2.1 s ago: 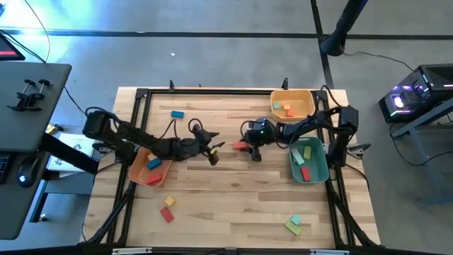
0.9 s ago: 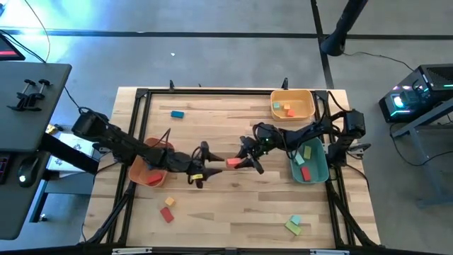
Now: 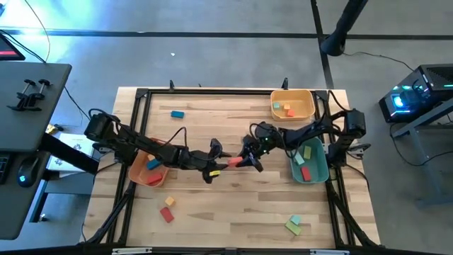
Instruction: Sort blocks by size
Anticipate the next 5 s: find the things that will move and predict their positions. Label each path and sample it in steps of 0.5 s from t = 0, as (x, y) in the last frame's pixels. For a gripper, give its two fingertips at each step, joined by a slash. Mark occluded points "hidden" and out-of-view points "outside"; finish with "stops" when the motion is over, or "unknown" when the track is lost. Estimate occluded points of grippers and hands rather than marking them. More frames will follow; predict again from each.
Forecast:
coral rectangular block: (236, 161) (235, 161) (233, 161) (233, 161) (228, 159) (200, 152) (167, 150) (164, 157) hidden hidden (164, 158)
robot's left gripper: (232, 157)/(229, 166) (230, 155)/(228, 164) (233, 154)/(232, 164) (235, 156)/(234, 165) (235, 159)/(235, 164) (203, 144)/(204, 149) (160, 154)/(164, 158) (161, 153)/(166, 156) (158, 152)/(167, 157) (202, 168)/(206, 178) (192, 204)/(194, 212)
robot's right gripper: (235, 164)/(234, 160) (235, 158)/(235, 154) (235, 166)/(233, 162) (234, 165)/(232, 161) (236, 166)/(234, 161) (236, 157)/(236, 151) (235, 159)/(234, 153) (235, 160)/(235, 154) (235, 162)/(235, 156) (234, 183)/(230, 176) (237, 200)/(233, 191)

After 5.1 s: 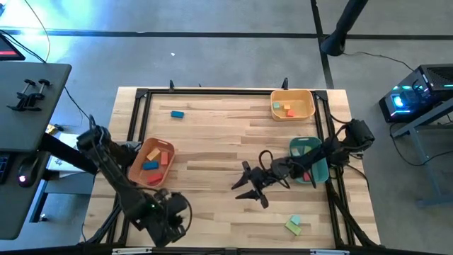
red rectangular block: hidden (167, 215) (168, 215) (197, 207) hidden hidden (207, 188) (209, 181) (210, 180) (222, 173) (230, 166)
robot's left gripper: (182, 210)/(185, 216) (159, 213)/(163, 217) (163, 214)/(167, 218) (203, 203)/(206, 208) (213, 198)/(214, 204) (201, 203)/(202, 208) (213, 171)/(214, 174) (213, 166)/(213, 168) (203, 183)/(204, 184) (230, 163)/(230, 164) (215, 154)/(215, 155)
robot's right gripper: (236, 198)/(232, 190) (235, 196)/(231, 187) (234, 195)/(231, 186) (234, 194)/(231, 186) (243, 172)/(242, 163) (243, 169)/(243, 160) (241, 171)/(241, 162) (241, 168)/(242, 159) (240, 167)/(241, 158) (240, 167)/(241, 158) (231, 178)/(228, 171)

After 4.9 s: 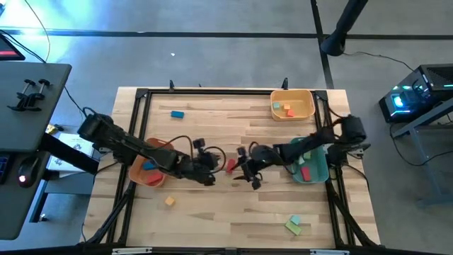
red rectangular block: (230, 166) (228, 165) (226, 164) (232, 174) (234, 177) (234, 175) hidden hidden hidden hidden hidden
robot's left gripper: (220, 155)/(220, 156) (209, 152)/(209, 153) (210, 153)/(210, 153) (209, 156)/(209, 156) (209, 155)/(209, 156) (209, 155)/(209, 156) (209, 156)/(209, 157) (211, 152)/(211, 153) (213, 155)/(213, 156) (216, 159)/(216, 159) (222, 157)/(222, 157)
robot's right gripper: (234, 178)/(231, 170) (232, 173)/(227, 167) (234, 171)/(229, 166) (230, 178)/(223, 173) (234, 185)/(225, 178) (237, 183)/(229, 177) (238, 168)/(237, 162) (286, 150)/(290, 146) (305, 149)/(310, 146) (294, 148)/(304, 141) (261, 159)/(266, 148)

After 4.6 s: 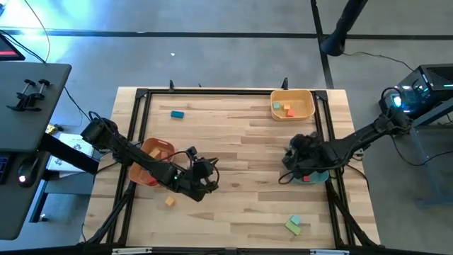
orange cube: (170, 201) (170, 201) (170, 201) hidden hidden hidden (170, 201) hidden hidden hidden (236, 151)
robot's left gripper: (218, 158)/(218, 158) (223, 155)/(223, 156) (228, 156)/(228, 156) (221, 172)/(221, 172) (186, 202)/(186, 203) (169, 217)/(177, 221) (162, 204)/(172, 208) (169, 198)/(177, 203) (192, 188)/(195, 191) (245, 169)/(246, 173) (240, 152)/(240, 155)
robot's right gripper: (287, 148)/(296, 140) (258, 164)/(262, 152) (249, 172)/(252, 159) (250, 170)/(253, 158) (250, 168)/(253, 155) (247, 165)/(248, 152) (245, 163)/(246, 150) (245, 163)/(246, 150) (246, 173)/(245, 159) (250, 186)/(247, 174) (254, 174)/(254, 164)

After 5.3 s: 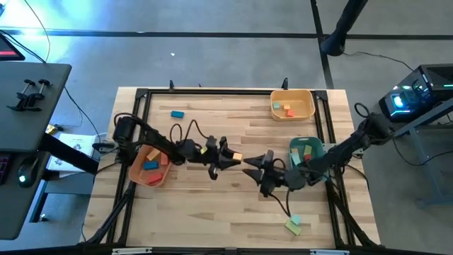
orange cube: (238, 157) (237, 162) (237, 164) (253, 163) hidden hidden hidden (300, 103) stops
robot's left gripper: (242, 156)/(241, 160) (243, 162)/(242, 166) (243, 163)/(241, 168) (239, 158)/(236, 165) (228, 147)/(227, 154) (228, 146)/(228, 154) (228, 149)/(227, 157) (228, 150)/(228, 158) (228, 154)/(227, 162) stops
robot's right gripper: (243, 170)/(244, 160) (239, 169)/(239, 159) (238, 168)/(238, 163) (252, 165)/(253, 159) (286, 116)/(290, 112) (294, 104)/(298, 102) (294, 103)/(301, 99) (281, 129)/(286, 121) (288, 199)/(290, 190) (297, 241)/(299, 236) (291, 231)/(292, 230)

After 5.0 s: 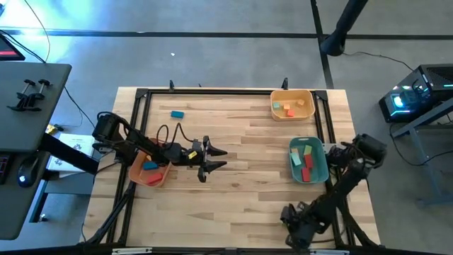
green rectangular block: hidden (287, 210) hidden (258, 211) (236, 212) (236, 212) (246, 202) (255, 191) hidden hidden hidden
robot's left gripper: (228, 154)/(227, 162) (228, 154)/(227, 162) (228, 153)/(228, 161) (227, 150)/(228, 158) (227, 151)/(228, 159) (233, 169)/(234, 179) (228, 177)/(230, 187) (226, 172)/(229, 182) (226, 170)/(229, 180) (227, 175)/(229, 185) (227, 174)/(229, 184)
robot's right gripper: (291, 231)/(292, 230) (267, 190)/(267, 190) (292, 205)/(292, 205) (280, 198)/(280, 197) (262, 196)/(262, 195) (248, 211)/(244, 201) (241, 218)/(236, 208) (239, 210)/(237, 204) (279, 172)/(283, 168) (308, 156)/(314, 155) (305, 155)/(316, 150)

